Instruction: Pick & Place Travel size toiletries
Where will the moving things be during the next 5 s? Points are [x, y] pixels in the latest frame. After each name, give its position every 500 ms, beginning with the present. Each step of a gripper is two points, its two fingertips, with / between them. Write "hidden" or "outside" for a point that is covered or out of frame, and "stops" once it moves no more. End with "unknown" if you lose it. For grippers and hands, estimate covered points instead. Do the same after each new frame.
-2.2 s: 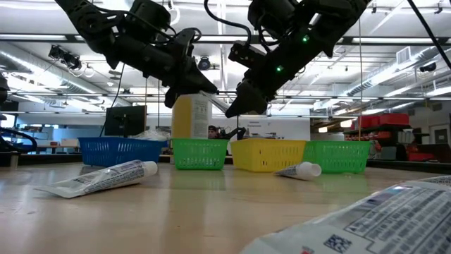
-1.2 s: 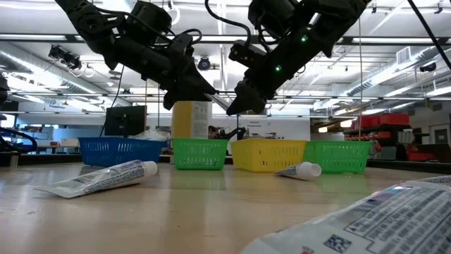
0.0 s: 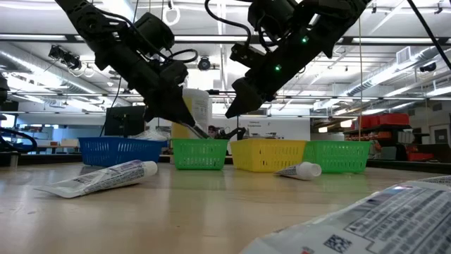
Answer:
small white toothpaste tube: [299, 171] [299, 171] [299, 171] [299, 171] [299, 171] [305, 171] [304, 164] [292, 140] [272, 136] hidden hidden
robot's left gripper: [192, 125]/[193, 124] [198, 140]/[200, 139] [199, 133]/[204, 129] [187, 94]/[191, 91] [182, 103]/[186, 101] [183, 101]/[187, 99] stops
robot's right gripper: [227, 116]/[232, 112] [228, 118]/[232, 114] [229, 119]/[236, 116] [296, 125]/[308, 136] [293, 158]/[310, 163] [296, 182]/[308, 182] [300, 180]/[307, 180] [283, 128]/[288, 132] [263, 126]/[264, 126] [260, 143]/[261, 143] [259, 144]/[260, 141]

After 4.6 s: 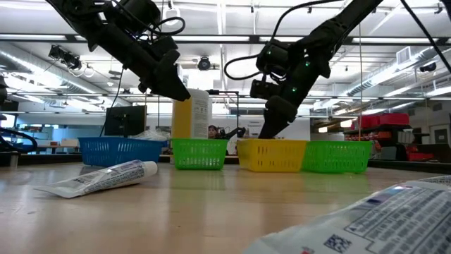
small white toothpaste tube: [441, 183] [441, 183] [441, 183] [441, 183] [441, 183] [442, 182] [385, 160] [278, 122] hidden hidden hidden
robot's left gripper: [184, 99]/[189, 97] [184, 99]/[189, 97] [184, 99]/[189, 97] [184, 99]/[189, 97] [185, 96]/[191, 94] [185, 96]/[191, 94] [185, 96]/[191, 94] [186, 95]/[191, 93] [186, 95]/[191, 93] [187, 96]/[192, 93] [194, 84]/[197, 75]
robot's right gripper: [259, 145]/[259, 145] [262, 139]/[262, 137] [344, 113]/[343, 124] outside outside outside [388, 168]/[394, 172] [247, 105]/[250, 107] [264, 132]/[265, 132] [258, 138]/[259, 137] [233, 111]/[235, 112]

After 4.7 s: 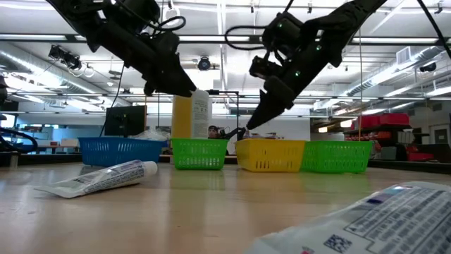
white toothpaste tube with purple print: [101, 179] [101, 179] [101, 179] [101, 179] [101, 179] [102, 179] [90, 177] [81, 176] [84, 176] [91, 175] [135, 156]
robot's left gripper: [191, 94]/[195, 89] [189, 76]/[191, 62] [162, 77]/[167, 64] [142, 131]/[149, 120] [143, 128]/[150, 118] [129, 159]/[140, 151] [132, 172]/[144, 166] [118, 177]/[119, 175] [128, 173]/[130, 172] [134, 173]/[136, 172] [165, 158]/[169, 156]
robot's right gripper: [248, 128]/[250, 128] [229, 105]/[232, 107] [219, 88]/[222, 89] [219, 89]/[222, 89] [222, 93]/[224, 96] [226, 100]/[228, 103] [226, 99]/[228, 102] [226, 99]/[228, 103] [226, 99]/[228, 102] [226, 99]/[228, 102] [249, 91]/[247, 95]

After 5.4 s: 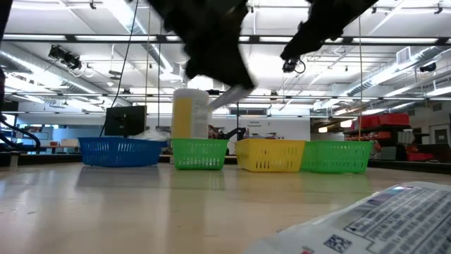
white toothpaste tube with purple print: [228, 97] [255, 69] [252, 101] [254, 101] [258, 77] [259, 71] [259, 68] [259, 68] [259, 68] [259, 78] [272, 112]
robot's left gripper: [245, 92]/[251, 88] [266, 58]/[271, 56] [264, 89]/[267, 86] [260, 90]/[264, 88] [264, 56]/[267, 53] [266, 50]/[268, 47] [267, 48]/[269, 44] [267, 46]/[269, 42] [266, 48]/[269, 44] [263, 59]/[266, 56] [256, 74]/[262, 71]
robot's right gripper: [286, 53]/[282, 59] [299, 87]/[295, 88] [294, 92]/[294, 96] [282, 78]/[282, 84] [269, 76]/[268, 85] [261, 67]/[258, 78] [257, 51]/[253, 66] [255, 59]/[253, 68] [255, 61]/[253, 67] [254, 73]/[253, 78] [260, 102]/[260, 106]

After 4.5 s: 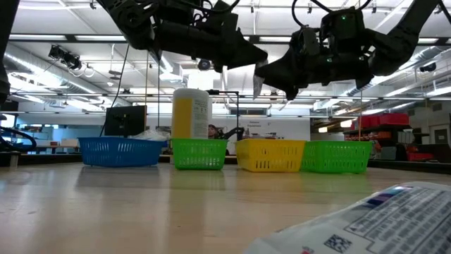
white toothpaste tube with purple print: [259, 78] [272, 112] hidden hidden hidden hidden hidden hidden hidden hidden hidden
white toothpaste tube with red patch: [377, 226] [377, 226] [377, 226] [377, 226] [377, 226] [377, 226] [377, 226] [376, 226] [354, 223] [313, 181] [286, 111]
robot's left gripper: [263, 59]/[266, 56] [256, 74]/[262, 71] [251, 87]/[257, 84] [249, 90]/[255, 88] [217, 56]/[222, 50] [217, 22]/[220, 11] [216, 15]/[220, 0] [211, 10]/outside [211, 11]/outside [210, 10]/outside outside
robot's right gripper: [254, 73]/[253, 78] [260, 102]/[260, 106] [271, 129]/[272, 131] [267, 137]/[270, 138] [281, 80]/[267, 94] [365, 85]/[313, 106] outside/[347, 159] outside/[355, 228] outside/[379, 235] [425, 231]/[371, 223] [307, 106]/[294, 110]

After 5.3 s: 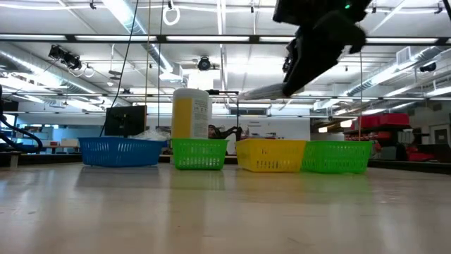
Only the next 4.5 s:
white toothpaste tube with red patch: [271, 92] [268, 128] [264, 139] hidden hidden hidden hidden hidden hidden hidden
dark-handled razor: hidden hidden hidden hidden hidden hidden hidden hidden [426, 168] [324, 108]
robot's left gripper: outside [170, 1]/outside [168, 27]/[175, 25] [169, 36]/[176, 34] [167, 38]/[173, 37] [182, 42]/[186, 39] [190, 58]/[193, 54] stops
robot's right gripper: [286, 95]/[283, 94] [284, 127]/[283, 125] [279, 137]/[275, 134] [320, 115]/[321, 118] outside outside outside outside [433, 171]/[439, 173] [320, 112]/[322, 112]

